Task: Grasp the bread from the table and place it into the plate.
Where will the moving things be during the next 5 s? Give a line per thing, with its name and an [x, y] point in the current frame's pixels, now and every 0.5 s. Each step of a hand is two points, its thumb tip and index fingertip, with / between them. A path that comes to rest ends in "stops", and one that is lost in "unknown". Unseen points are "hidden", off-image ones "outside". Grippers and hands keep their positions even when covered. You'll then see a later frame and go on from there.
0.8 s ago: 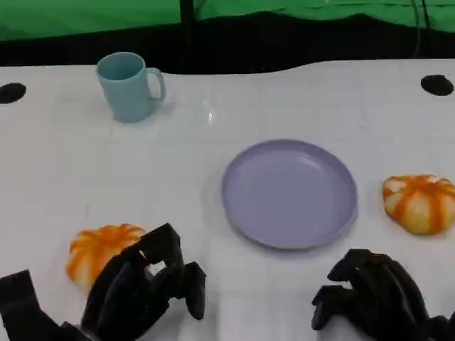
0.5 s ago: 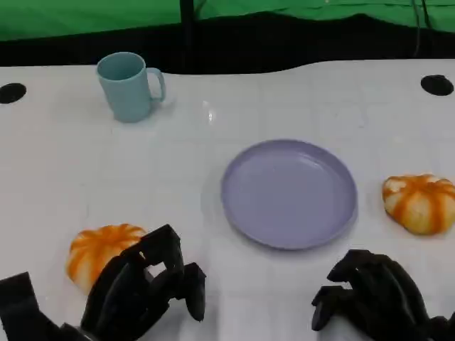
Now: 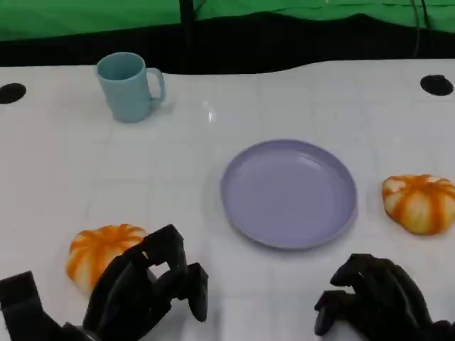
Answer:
orange-striped bread bun: [108, 259] [108, 259] [108, 259] [108, 259] [109, 259] [110, 259] [113, 253] [126, 244] [140, 226] [151, 198] [185, 178]
left robot hand: [201, 320]/[182, 276] [172, 306]/[169, 251] [142, 293]/[156, 225] [118, 283]/[144, 207] [113, 286]/[138, 215] [109, 290]/[132, 224] [105, 285]/[130, 225] [112, 275]/[135, 221] [124, 260]/[143, 208] [142, 237]/[153, 182] [178, 218]/[187, 161]

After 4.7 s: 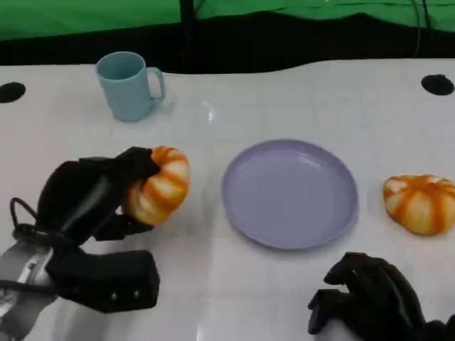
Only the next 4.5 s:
orange-striped bread bun: [155, 185] [204, 173] [254, 161] [292, 155] [284, 174] [297, 206] [300, 214] stops
left robot hand: [151, 227]/[158, 169] [196, 213]/[207, 156] [242, 199]/[256, 142] [278, 189]/[295, 135] [272, 198]/[291, 152] [269, 202]/[290, 150] [260, 201]/[287, 138] [234, 226]/[265, 158] [218, 256]/[242, 197] [208, 266]/[223, 239]

